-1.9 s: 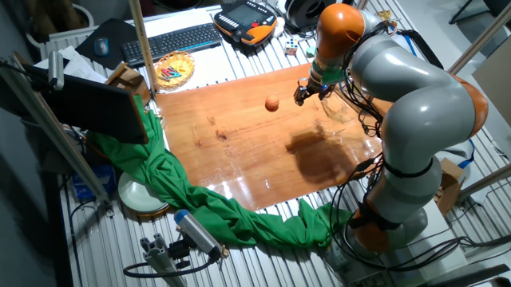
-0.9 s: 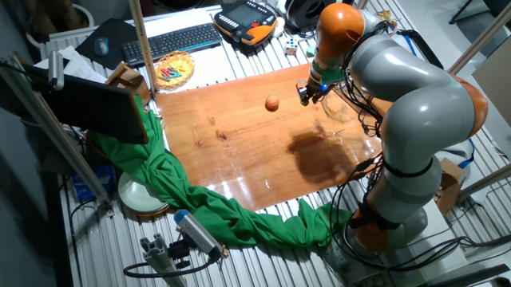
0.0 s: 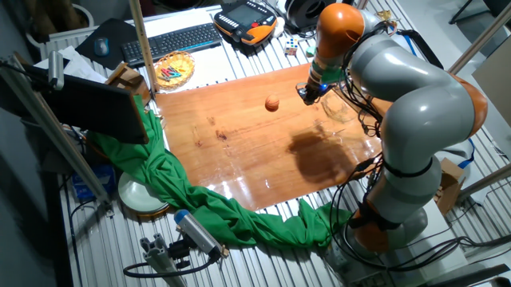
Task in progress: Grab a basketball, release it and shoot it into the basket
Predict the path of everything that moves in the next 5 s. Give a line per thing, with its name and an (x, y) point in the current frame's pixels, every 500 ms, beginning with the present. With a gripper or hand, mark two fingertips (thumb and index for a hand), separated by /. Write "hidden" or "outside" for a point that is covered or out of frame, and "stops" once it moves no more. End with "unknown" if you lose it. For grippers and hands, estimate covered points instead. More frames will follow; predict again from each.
human hand: outside outside outside (121, 22)/(109, 28) (110, 49)/(101, 50) stops
gripper: (308, 103)/(308, 103) (307, 102)/(307, 102) (303, 102)/(303, 102) (299, 102)/(299, 102) stops

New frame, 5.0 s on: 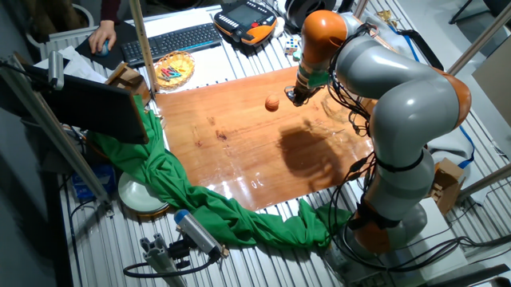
human hand: (110, 49)/(99, 52) (111, 48)/(99, 50) (112, 42)/(102, 42) (159, 12)/(152, 15) outside outside (166, 12)/(160, 14) outside outside outside outside
gripper: (297, 104)/(297, 104) (297, 104)/(297, 104) (296, 104)/(296, 104) (294, 103)/(294, 103) (290, 104)/(290, 104) (286, 104)/(286, 104) (283, 105)/(283, 105) stops

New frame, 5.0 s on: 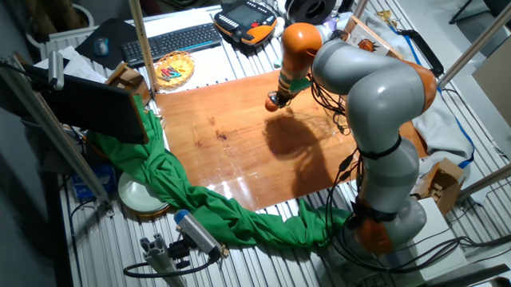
small orange basketball: (272, 104) (272, 104) (272, 104) (272, 104) (272, 104) (272, 104) (272, 104) (272, 103) (275, 101) (279, 97) (283, 94)
gripper: (281, 105)/(281, 105) (273, 105)/(280, 103) (268, 104)/(284, 99) (265, 102)/(283, 96) (264, 102)/(281, 96) (263, 103)/(280, 98) (262, 103)/(280, 98) (262, 104)/(279, 99) (266, 103)/(277, 99) (269, 100)/(280, 96) (275, 97)/(286, 94)

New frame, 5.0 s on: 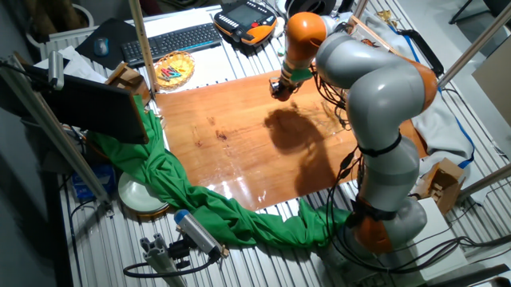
small orange basketball: (283, 94) (286, 93) (289, 92) (289, 92) (295, 88) (302, 84) (309, 80) (312, 79) (314, 78) (314, 77) (317, 75)
gripper: (275, 97)/(286, 94) (279, 95)/(291, 93) (282, 93)/(294, 92) (282, 93)/(294, 93) (285, 89)/(298, 89) (293, 84)/(306, 84) (300, 81)/(314, 81) (306, 79)/(319, 79) (306, 78)/(320, 80) (306, 78)/(320, 80) (309, 75)/(322, 78)

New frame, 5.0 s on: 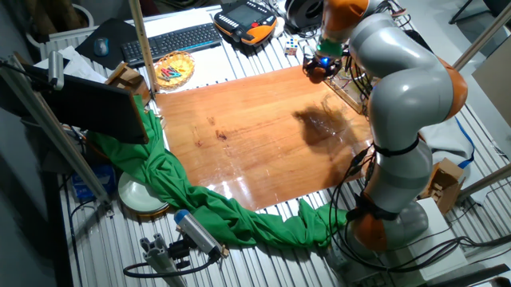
small orange basketball: (317, 75) (324, 70) (335, 63) (343, 60) (347, 59) (350, 58) (352, 58) (352, 57) (348, 65) (341, 77) (317, 103)
gripper: (309, 75)/(322, 78) (315, 71)/(329, 74) (326, 64)/(340, 67) (333, 61)/(347, 63) (339, 60)/(353, 62) (341, 60)/(355, 62) (344, 58)/(358, 60) (344, 58)/(358, 60) (341, 56)/(361, 60) (341, 56)/(361, 60) (335, 58)/(351, 61)

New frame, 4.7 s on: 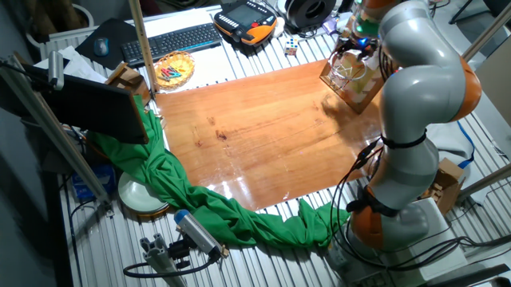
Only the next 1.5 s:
small orange basketball: (338, 81) (304, 118) (270, 154) (236, 191)
gripper: (340, 57)/(359, 60) (335, 60)/(347, 62) (339, 62)/(339, 62) (333, 66)/(333, 66)

